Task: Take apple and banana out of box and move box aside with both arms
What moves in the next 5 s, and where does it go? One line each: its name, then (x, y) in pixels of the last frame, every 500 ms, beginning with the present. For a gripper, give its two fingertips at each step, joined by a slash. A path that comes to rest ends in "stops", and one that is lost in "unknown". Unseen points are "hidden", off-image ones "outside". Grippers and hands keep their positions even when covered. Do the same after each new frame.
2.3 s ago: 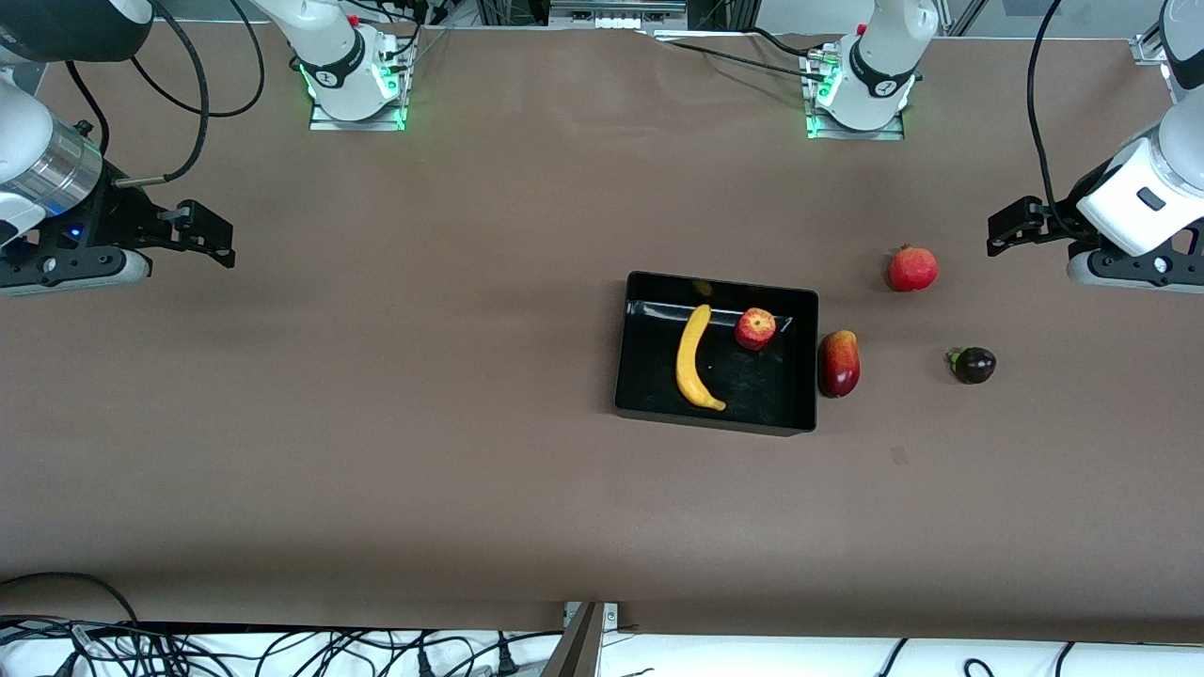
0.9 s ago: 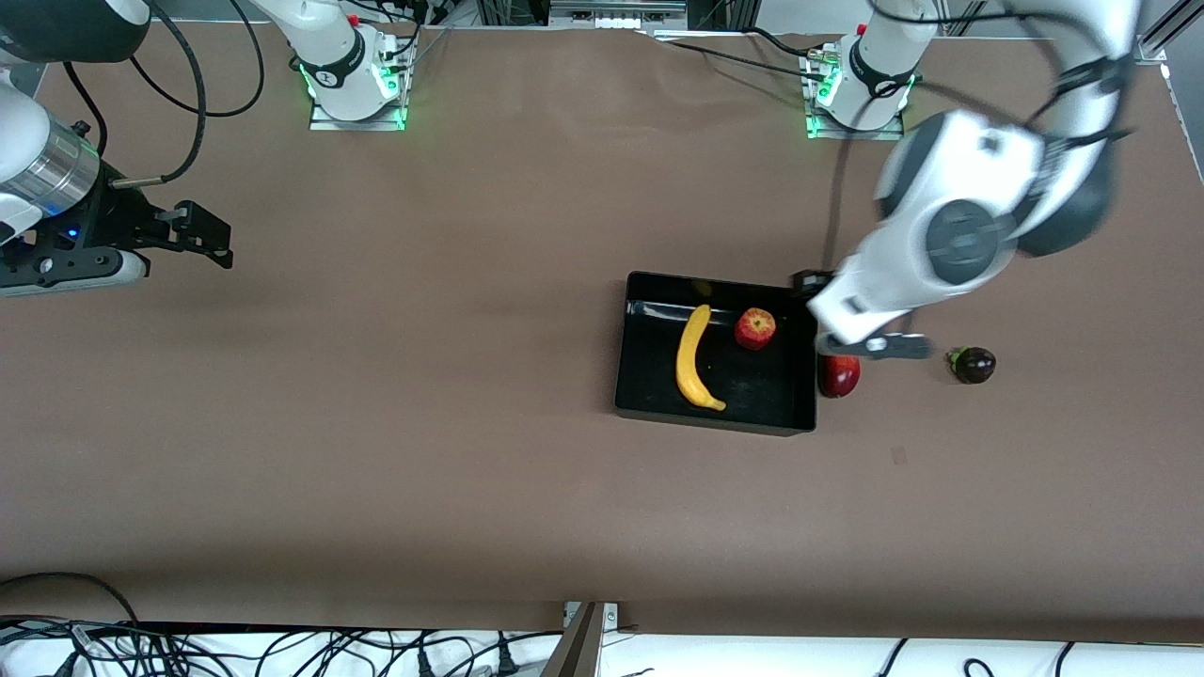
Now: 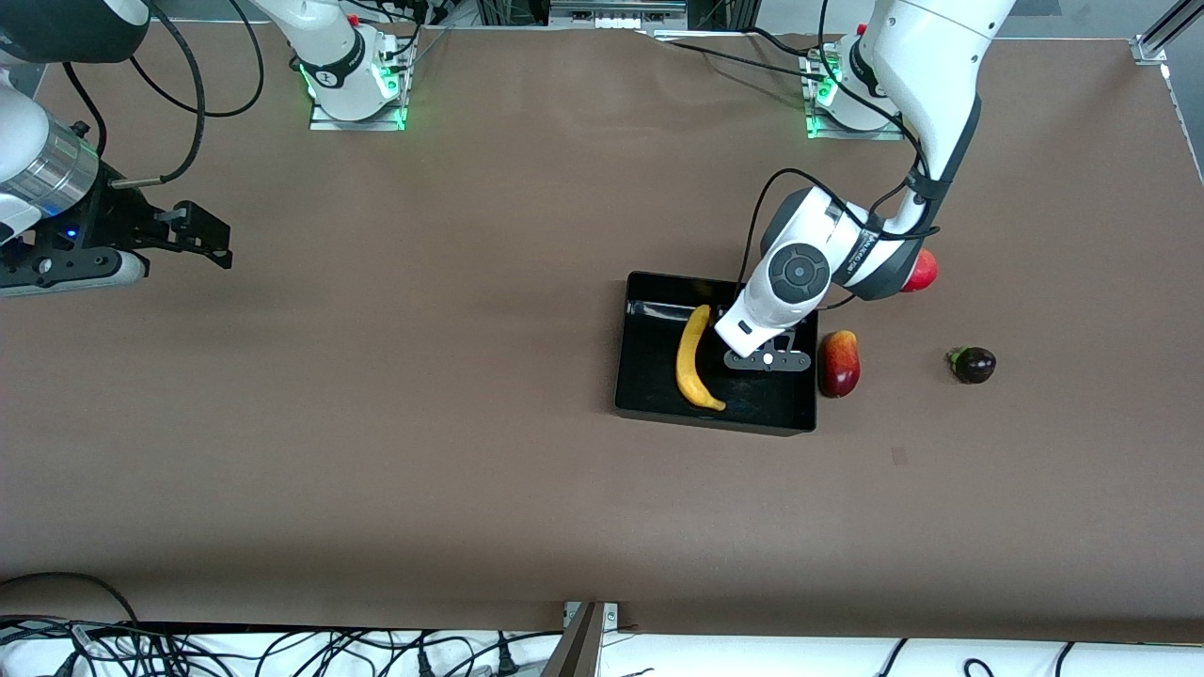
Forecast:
yellow banana: (692, 359) (692, 359) (692, 359) (692, 359) (692, 359) (692, 359) (692, 359) (692, 359) (692, 359) (703, 359) (740, 359)
robot's left gripper: (724, 326)/(773, 327) (730, 323)/(766, 325) (761, 315)/(802, 315) (863, 291)/(903, 299) (846, 288)/(880, 297) (838, 287)/(884, 299) (821, 305)/(878, 319) (689, 345)/(742, 353) (663, 350)/(711, 356) (677, 351)/(702, 354) (705, 353)/(724, 355)
robot's right gripper: (149, 271)/(225, 263) (150, 271)/(225, 263) (150, 271)/(225, 263) (152, 274)/(228, 266) (210, 283)/(286, 267) (215, 279)/(290, 263) (211, 275)/(284, 260) (210, 269)/(283, 254) (211, 268)/(284, 254) (211, 268)/(284, 254) (246, 271)/(315, 258)

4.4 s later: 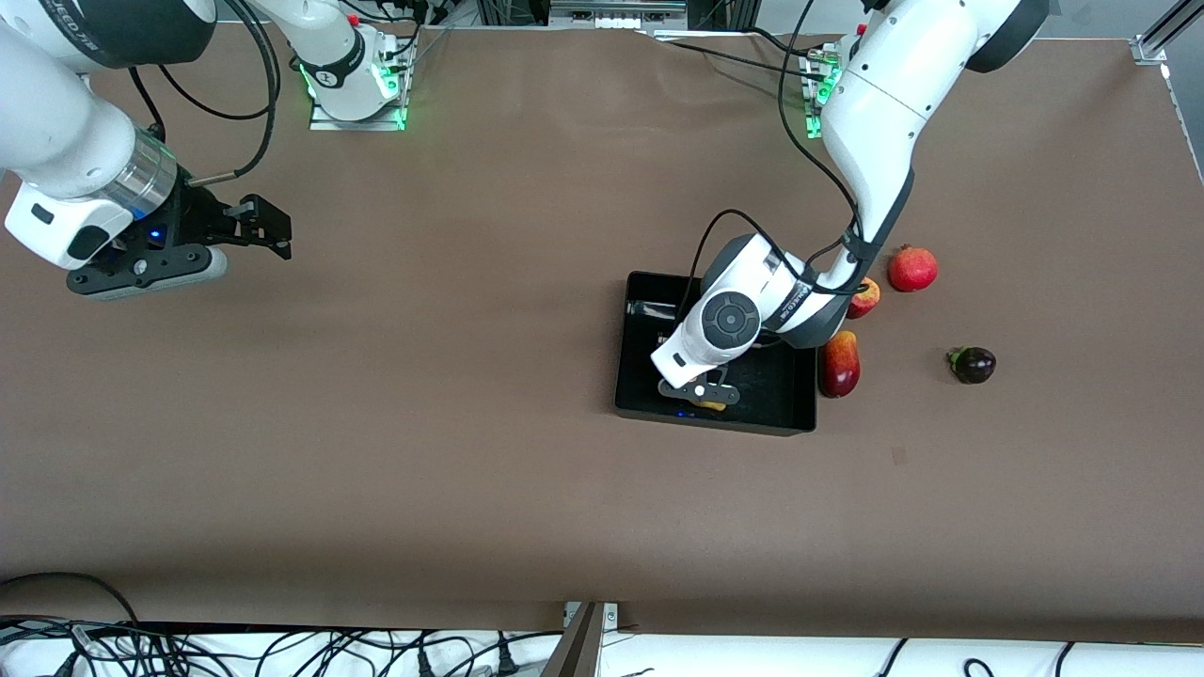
yellow banana: (692, 359) (729, 359) (773, 362) (825, 367) (877, 373) (907, 376) stops
black rectangular box: (717, 354) (717, 354) (717, 354) (717, 354) (717, 354) (709, 359) (667, 380) (542, 388) (395, 380) (342, 373) (340, 369)
robot's left gripper: (670, 349)/(706, 353) (692, 351)/(710, 353) (779, 355)/(800, 354) (901, 362)/(921, 363) (904, 366)/(921, 370) (886, 360)/(928, 373) (936, 353)/(994, 371) (982, 315)/(1055, 326) (998, 260)/(1079, 257) (1012, 228)/(1090, 223) (1010, 230)/(1088, 225)
robot's right gripper: (211, 268)/(284, 254) (220, 268)/(292, 254) (369, 296)/(432, 293) (544, 308)/(597, 319) (594, 307)/(641, 317) (607, 323)/(621, 326) (589, 344)/(591, 345) (446, 369)/(449, 369) (280, 357)/(282, 357) (247, 354)/(249, 354) (247, 351)/(263, 350)

